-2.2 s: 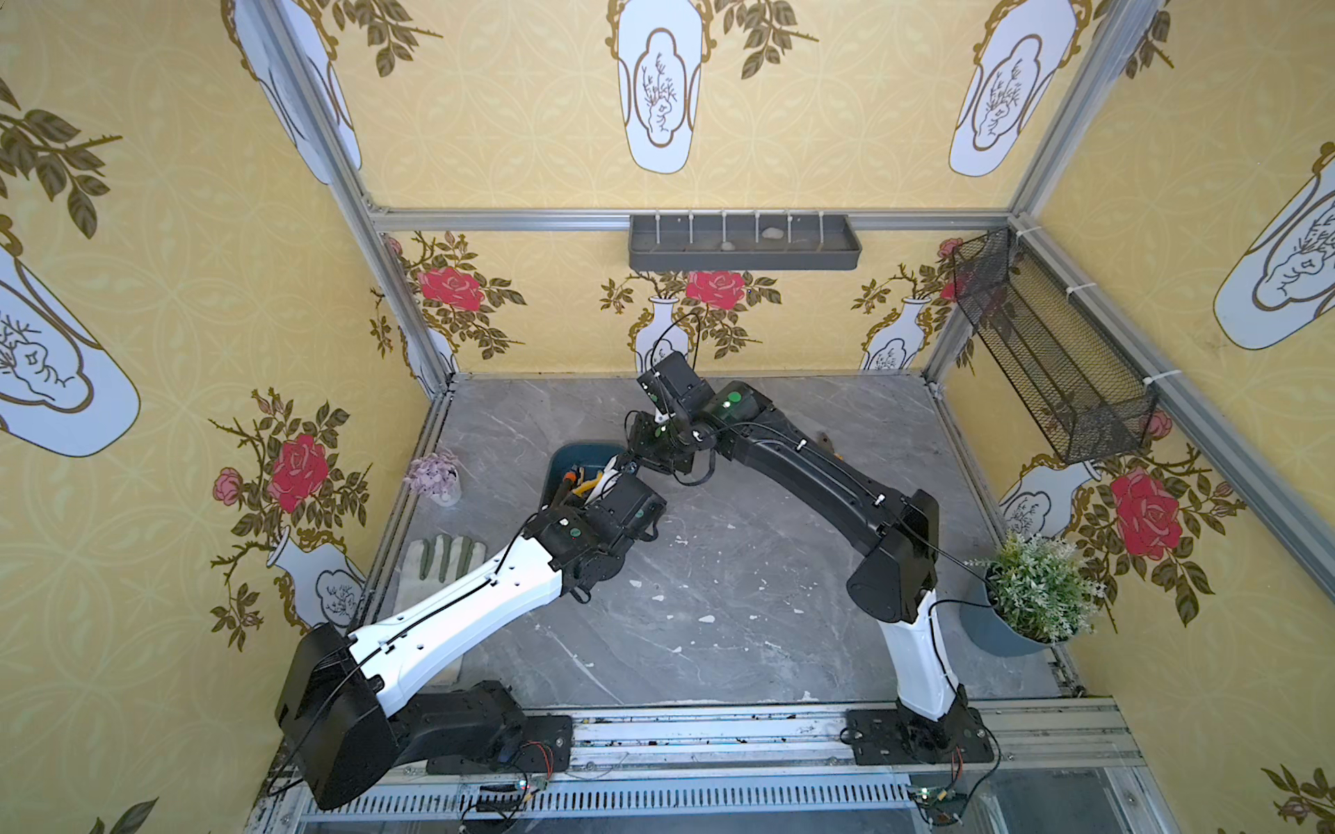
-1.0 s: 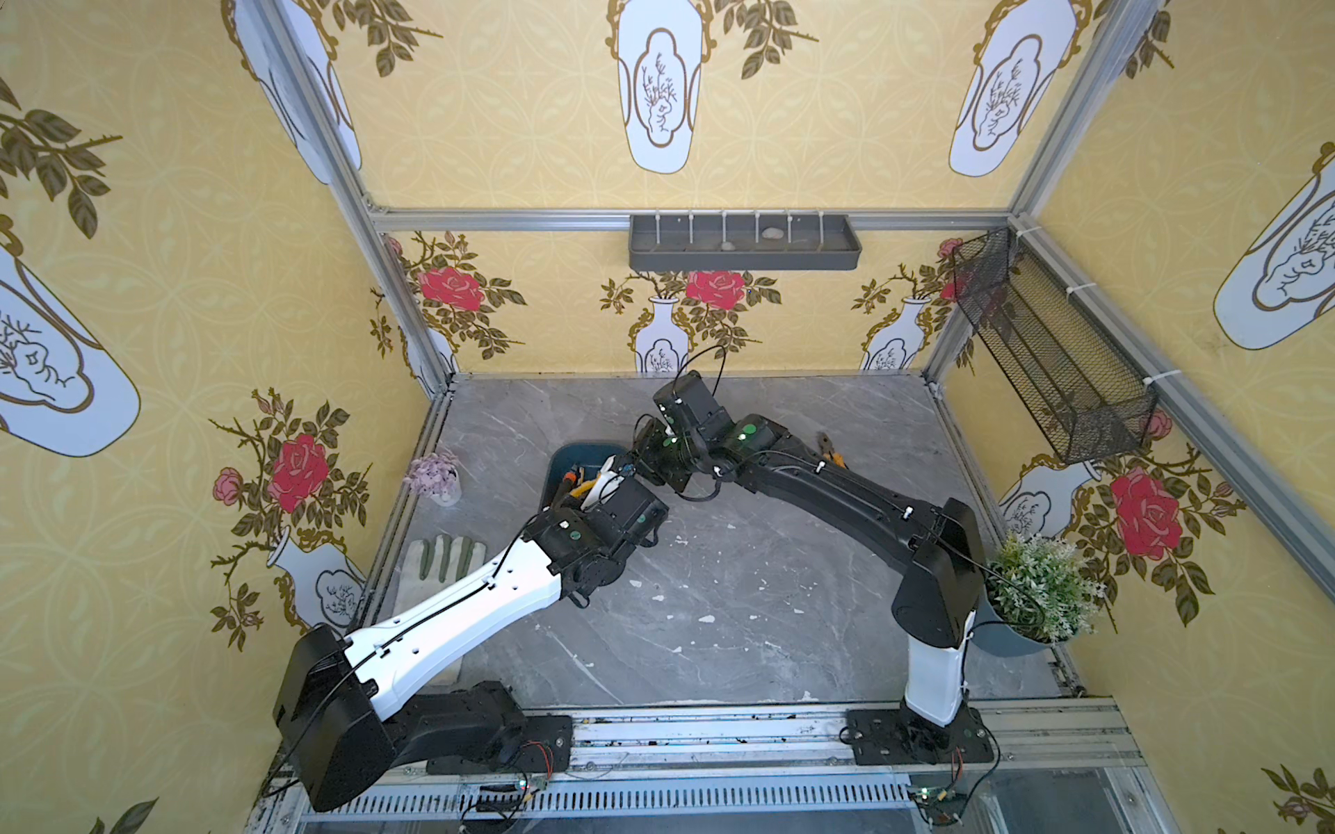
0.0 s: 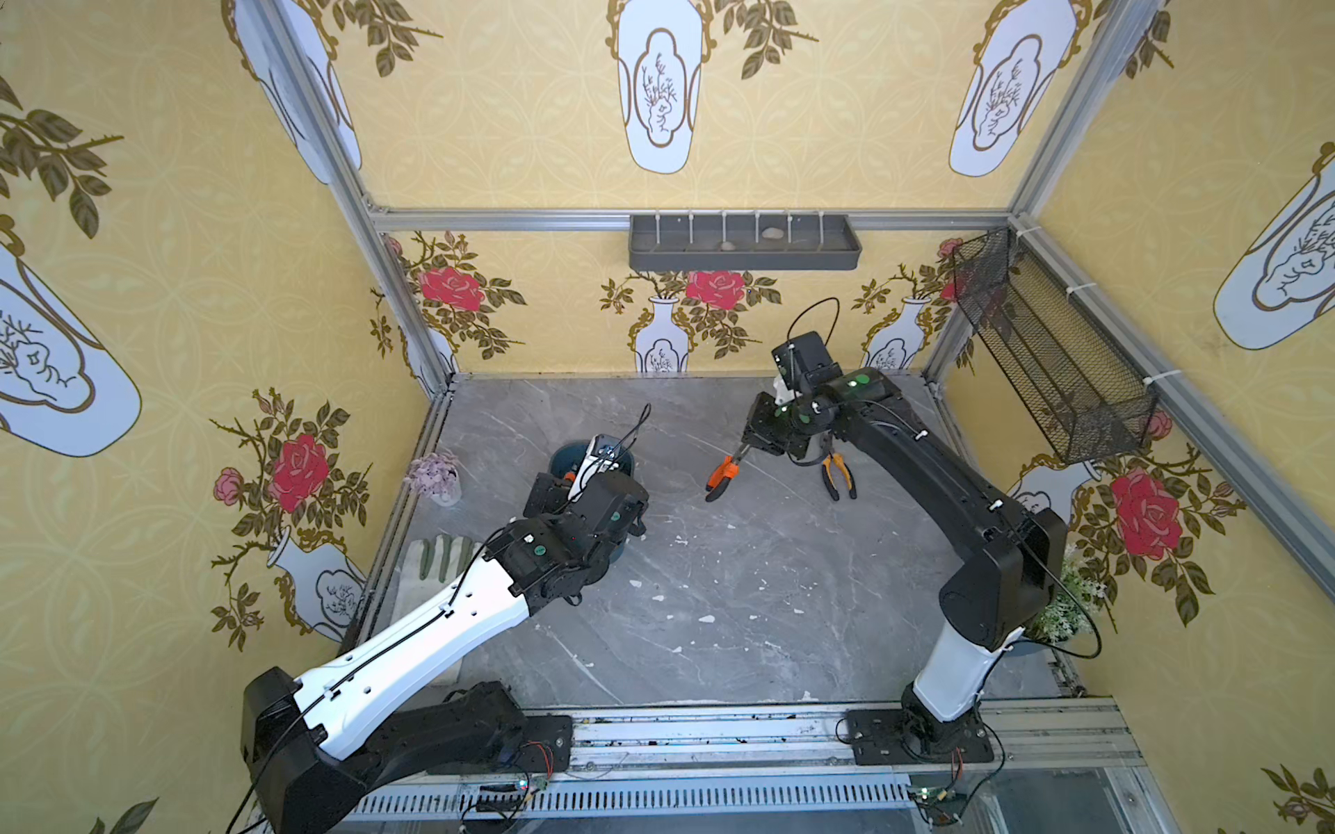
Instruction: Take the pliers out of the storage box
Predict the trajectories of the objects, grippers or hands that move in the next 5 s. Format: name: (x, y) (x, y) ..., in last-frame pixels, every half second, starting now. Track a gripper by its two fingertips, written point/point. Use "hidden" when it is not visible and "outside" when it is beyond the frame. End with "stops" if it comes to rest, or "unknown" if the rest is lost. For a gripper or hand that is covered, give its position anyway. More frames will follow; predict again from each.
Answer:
orange long-nose pliers: (724, 473) (735, 521) (715, 536) (716, 540) (719, 538) (720, 538) (720, 538) (720, 543) (738, 520) (763, 492) (807, 476)
robot's left gripper: (550, 478)/(608, 494) (556, 487)/(612, 502) (555, 493)/(611, 507) (556, 495)/(611, 509) (554, 497)/(610, 511) (550, 498)/(607, 511) (555, 502)/(612, 515) (558, 506)/(614, 519) (557, 506)/(613, 519) (556, 508)/(612, 521) (567, 509)/(622, 523)
robot's right gripper: (743, 436)/(746, 438) (748, 482)/(750, 483) (729, 498)/(731, 499) (723, 500)/(731, 503) (723, 496)/(739, 501) (720, 482)/(746, 483) (706, 510)/(731, 519) (715, 524)/(738, 534) (719, 532)/(730, 536) (759, 472)/(773, 475) (800, 461)/(815, 461)

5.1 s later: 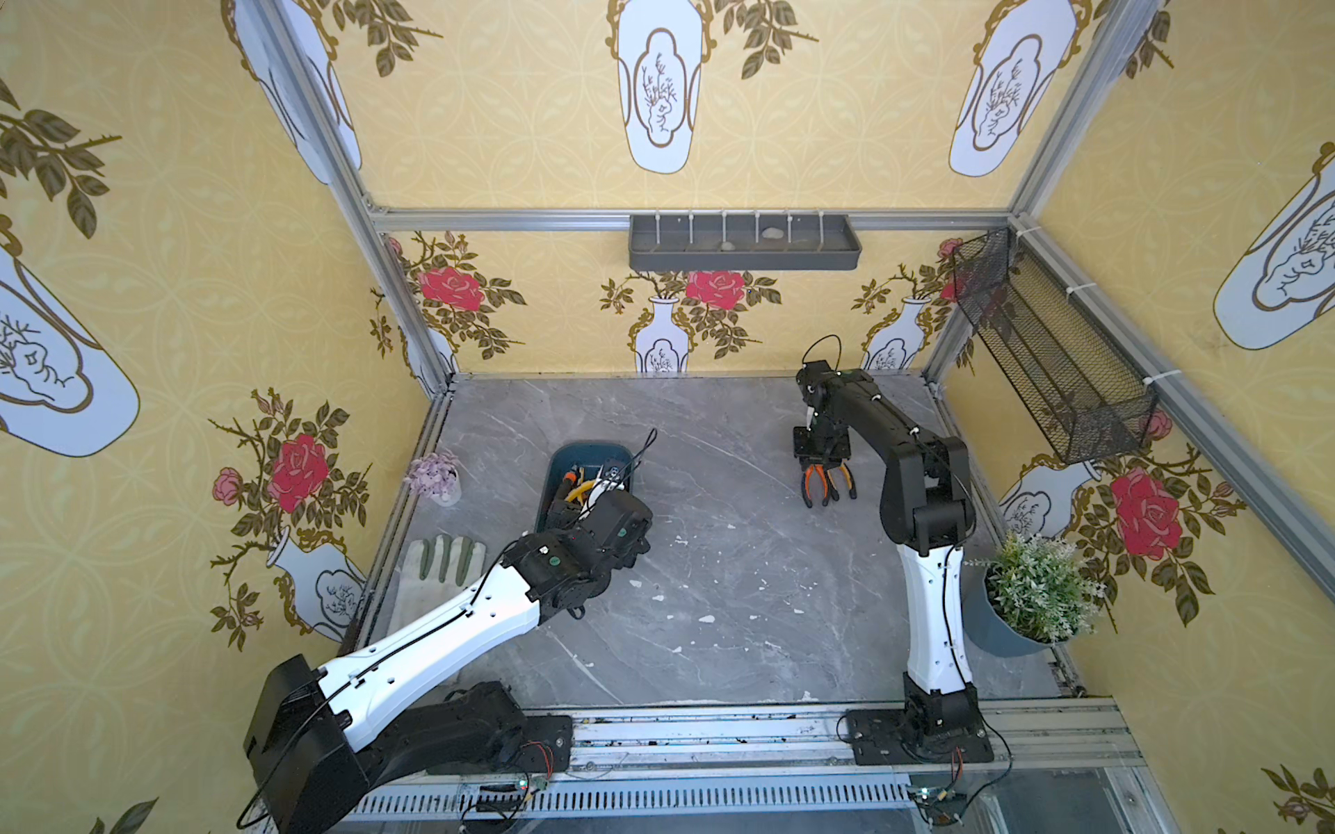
robot's left gripper: (570, 508)/(624, 523) (574, 505)/(628, 520) (574, 504)/(628, 520) (574, 505)/(628, 520) (574, 504)/(628, 520) (574, 505)/(628, 521) (574, 505)/(628, 521) (555, 502)/(609, 510) (531, 500)/(582, 500) (554, 488)/(573, 489) (562, 494)/(569, 494)
robot's right gripper: (804, 462)/(819, 463) (798, 464)/(812, 464) (792, 460)/(806, 461) (795, 460)/(809, 461) (796, 459)/(810, 460) (792, 458)/(813, 459) (792, 439)/(815, 440) (757, 429)/(785, 425) (752, 490)/(780, 488) (764, 498)/(790, 499) (772, 502)/(798, 504)

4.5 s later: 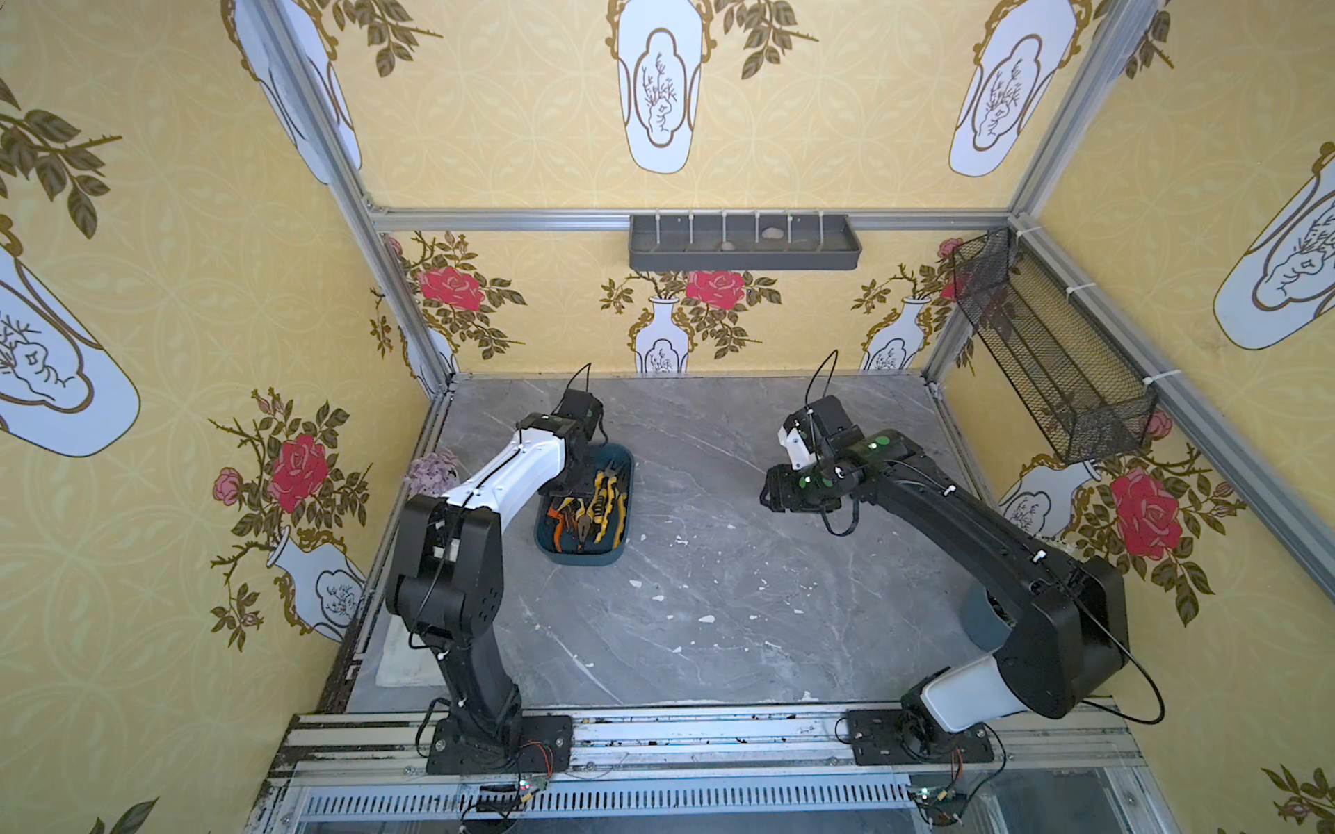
orange and black pliers: (565, 494) (565, 494) (559, 494) (572, 488) hidden (610, 490) (605, 490) stops
robot's left gripper: (553, 488)/(572, 489) (562, 494)/(569, 494) (560, 483)/(567, 484) (582, 475)/(590, 476) (607, 494)/(628, 502) (547, 483)/(577, 489) (554, 488)/(572, 491) (556, 497)/(576, 502) (561, 502)/(574, 505) (558, 506)/(578, 509) (565, 512)/(576, 512)

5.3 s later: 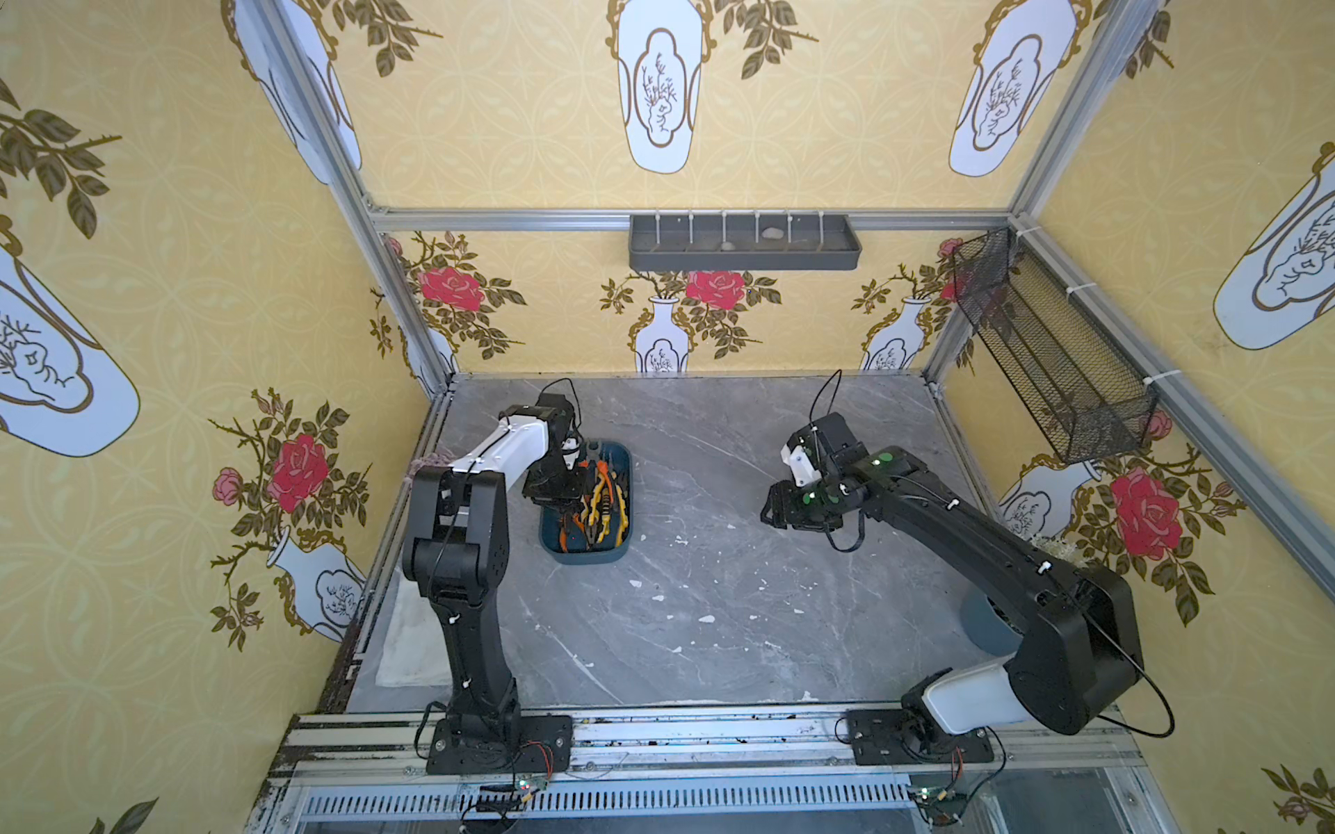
robot's left gripper: (563, 509)/(574, 509) (565, 498)/(566, 499) (558, 490)/(578, 492) (558, 494)/(572, 494) (561, 493)/(567, 493) (560, 477)/(566, 478) (593, 508)/(597, 509) (595, 527)/(612, 530) (589, 522)/(611, 525) (589, 524)/(606, 526) (575, 533)/(594, 535)

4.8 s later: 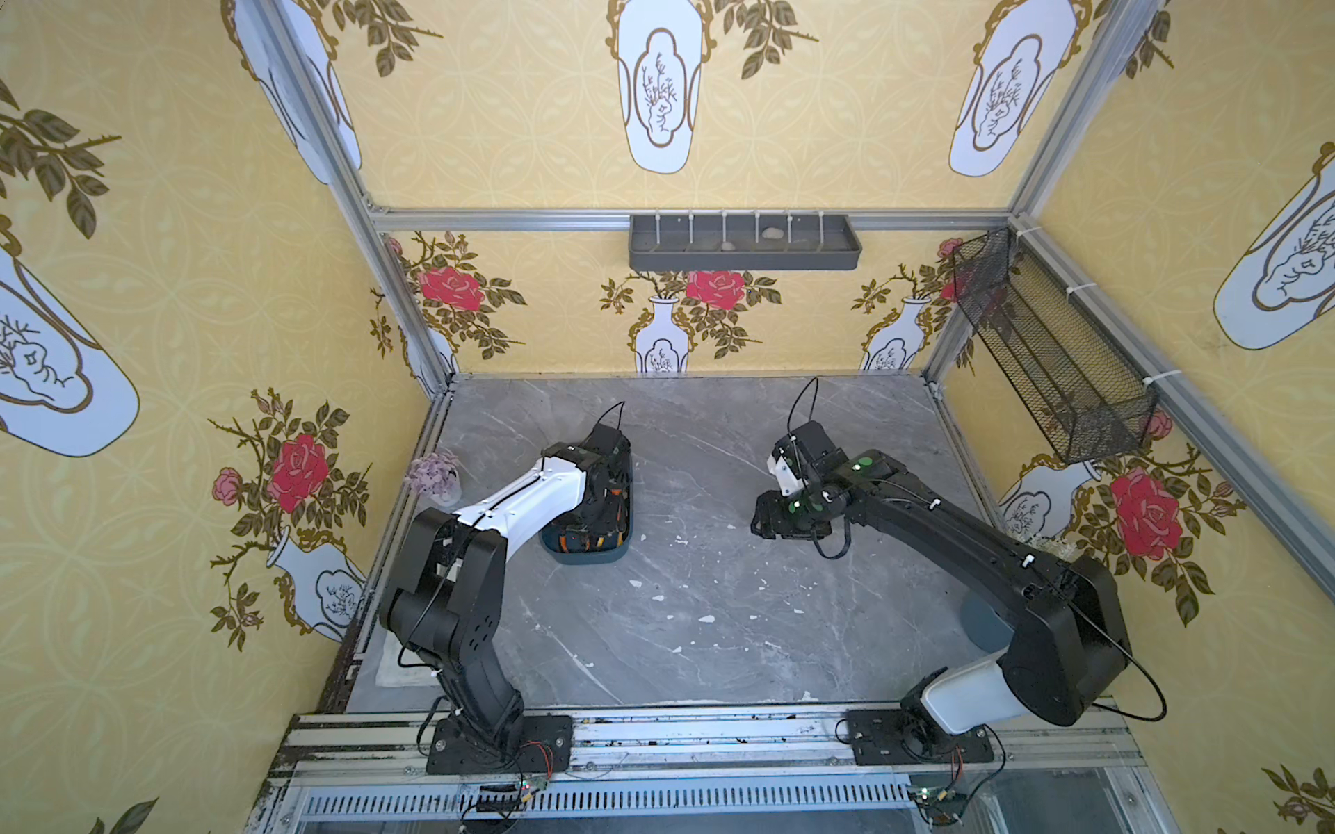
orange and black pliers: (613, 500) (613, 500) (613, 500) (613, 500) (613, 500) (613, 500) (610, 495) (601, 489) (603, 489) (624, 477) (632, 477)
robot's left gripper: (579, 526)/(598, 529) (579, 529)/(600, 531) (581, 525)/(592, 526) (579, 513)/(588, 514) (570, 523)/(591, 526) (576, 522)/(590, 523) (581, 519)/(583, 520) (564, 509)/(569, 509) (560, 518)/(565, 519) (585, 509)/(591, 510) (594, 508)/(599, 510)
robot's right gripper: (753, 529)/(780, 529) (753, 530)/(779, 530) (752, 531)/(778, 530) (750, 529)/(776, 529) (749, 529)/(775, 528) (748, 527)/(774, 527) (748, 528)/(775, 527) (748, 528)/(774, 528) (735, 516)/(762, 516) (700, 422)/(740, 430) (636, 414)/(674, 425)

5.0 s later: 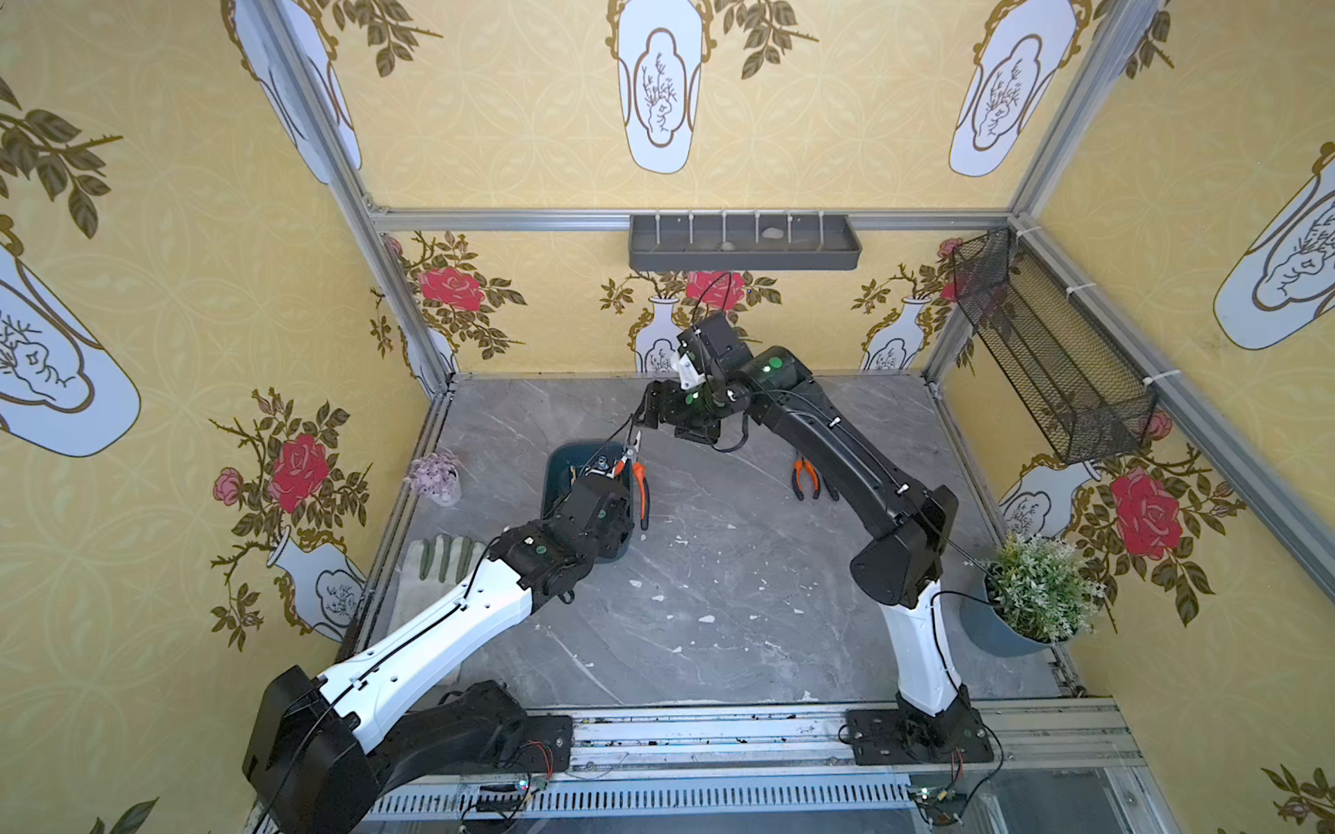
orange and black pliers: (632, 477) (640, 474) (648, 471) (655, 489) (666, 519) (689, 518) (703, 517) stops
robot's left gripper: (594, 508)/(599, 510) (614, 500)/(619, 502) (613, 499)/(618, 501) (614, 498)/(620, 500) (599, 494)/(632, 504) (638, 516)/(672, 525) (682, 539)/(716, 532) (678, 558)/(709, 547) (603, 501)/(634, 485) (585, 519)/(616, 503) (586, 525)/(616, 509)
robot's right gripper: (636, 414)/(674, 425) (630, 434)/(665, 443) (647, 445)/(662, 449) (648, 444)/(657, 447) (675, 446)/(675, 446) (732, 463)/(740, 465) (785, 461)/(830, 480) (782, 468)/(814, 480) (696, 499)/(736, 492) (668, 499)/(703, 486) (676, 501)/(690, 494)

